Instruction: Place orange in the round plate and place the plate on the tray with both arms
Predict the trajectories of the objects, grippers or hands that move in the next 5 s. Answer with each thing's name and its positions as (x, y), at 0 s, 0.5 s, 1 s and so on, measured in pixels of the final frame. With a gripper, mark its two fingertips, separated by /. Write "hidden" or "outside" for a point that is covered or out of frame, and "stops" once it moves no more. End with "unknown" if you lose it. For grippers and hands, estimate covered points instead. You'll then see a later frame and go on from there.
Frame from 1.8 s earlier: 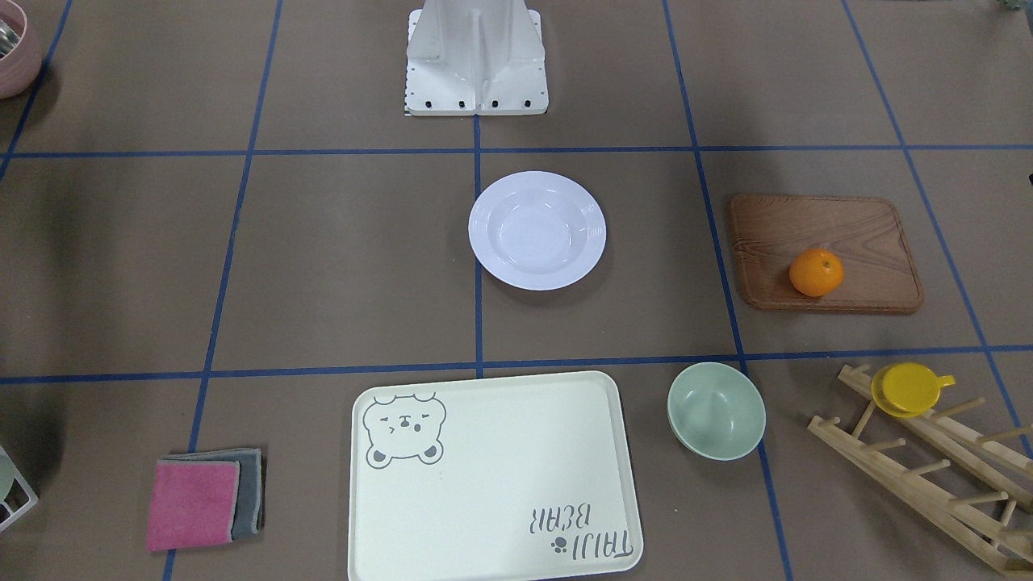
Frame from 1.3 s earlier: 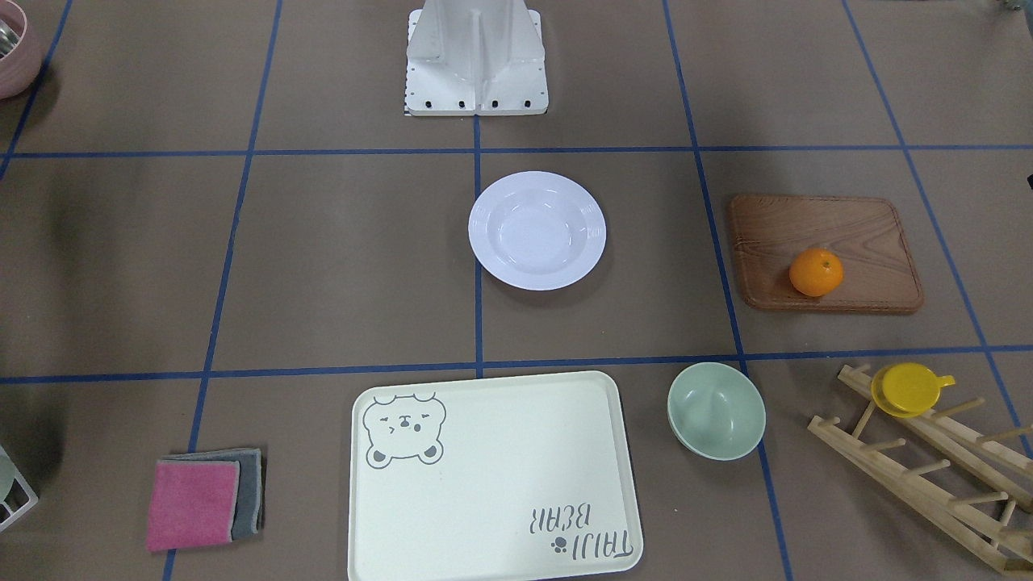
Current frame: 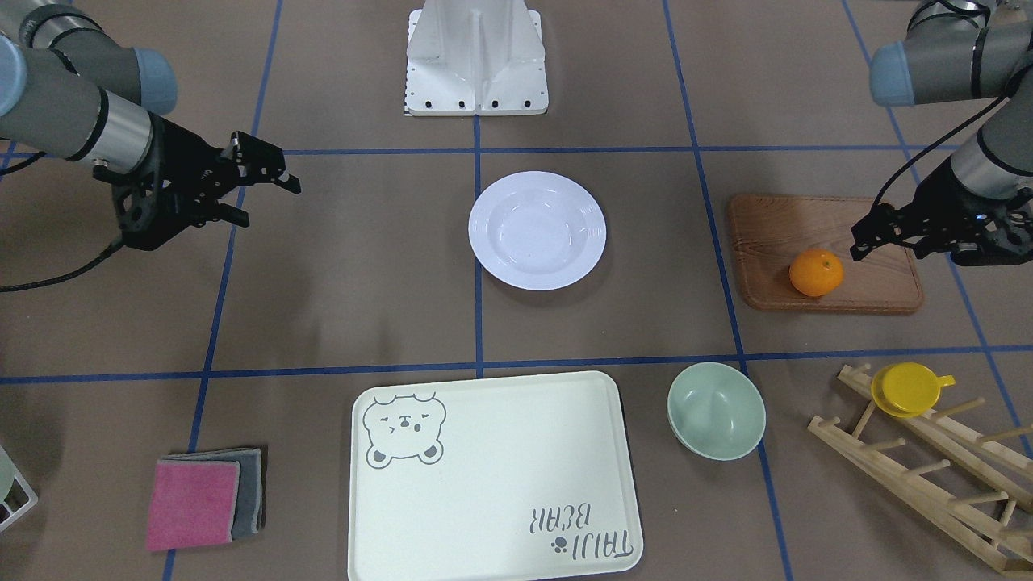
orange: (817, 273) (817, 273) (817, 273) (817, 273) (771, 262) (699, 245) (626, 229) (576, 216) (557, 219) (537, 222) (531, 223)
robot's left gripper: (914, 254)/(855, 256) (873, 278)/(820, 279) (854, 280)/(803, 281) (840, 277)/(791, 279) (831, 278)/(791, 279) (788, 261)/(744, 264) (654, 232)/(610, 239) (589, 208)/(544, 213) (569, 207)/(525, 211) (575, 207)/(521, 211) (600, 214)/(543, 214)
robot's right gripper: (299, 189)/(252, 221) (368, 199)/(326, 228) (387, 196)/(345, 225) (389, 195)/(348, 224) (392, 195)/(351, 224) (425, 197)/(385, 225) (458, 195)/(422, 223) (475, 199)/(443, 225) (487, 204)/(456, 229) (497, 209)/(467, 233) (504, 216)/(478, 236)

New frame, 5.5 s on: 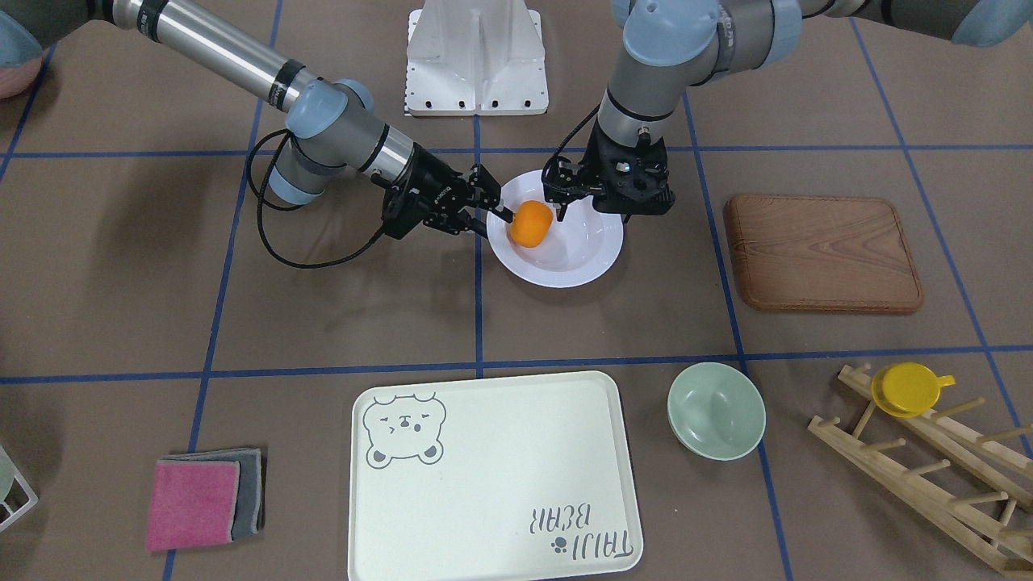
orange: (529, 224) (558, 216) (575, 217) (583, 222) (591, 228) (580, 279) (564, 342) (541, 389) (517, 433) (499, 462) (497, 457)
white round plate: (555, 229) (559, 227) (563, 224) (567, 220) (571, 217) (558, 266) (542, 327) (521, 373) (499, 415) (484, 443) (481, 441)
robot's left gripper: (622, 219)/(563, 217) (630, 221)/(572, 219) (637, 221)/(578, 217) (640, 222)/(581, 218) (651, 222)/(591, 218) (748, 230)/(686, 220) (878, 238)/(811, 224) (926, 240)/(856, 225) (932, 241)/(862, 227) stops
robot's right gripper: (512, 218)/(492, 234) (513, 216)/(496, 231) (507, 222)/(502, 226) (509, 220)/(506, 222) (517, 208)/(516, 210) (514, 212)/(513, 214) (482, 287)/(481, 288) (458, 351)/(457, 351) (432, 390)/(431, 390) (446, 385)/(444, 385) (448, 388)/(438, 386)

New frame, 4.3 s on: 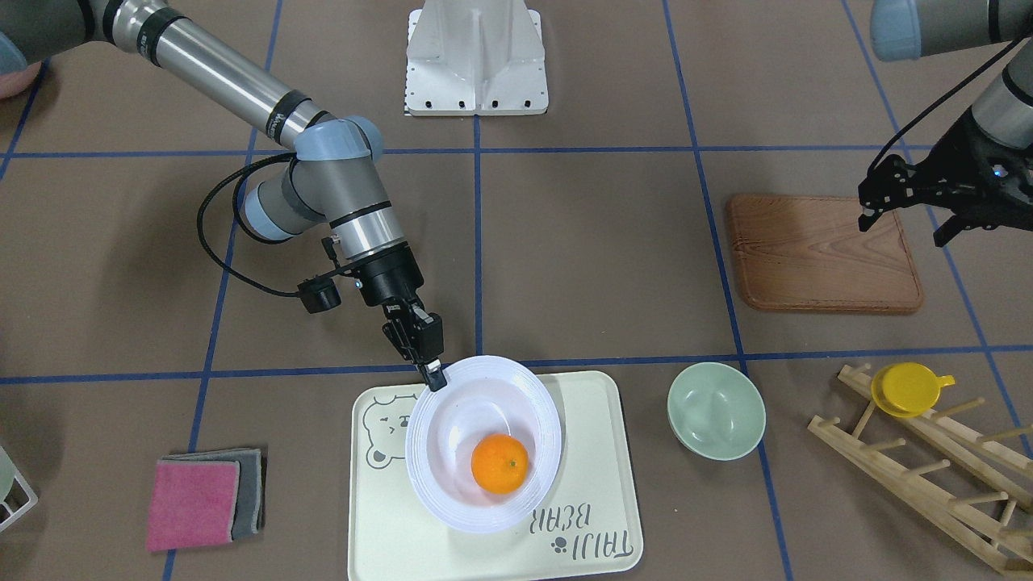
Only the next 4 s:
robot's left gripper: (934, 241)/(864, 227) (935, 241)/(865, 227) (940, 240)/(870, 227) (947, 239)/(875, 225) (958, 231)/(888, 218) (984, 204)/(917, 195) (1016, 166)/(951, 161) outside/(970, 147) outside/(986, 126)
robot's right gripper: (439, 390)/(438, 390) (445, 386)/(442, 385) (456, 383)/(417, 375) (429, 351)/(367, 346) (323, 325)/(247, 333) (99, 342)/(12, 351) outside outside outside

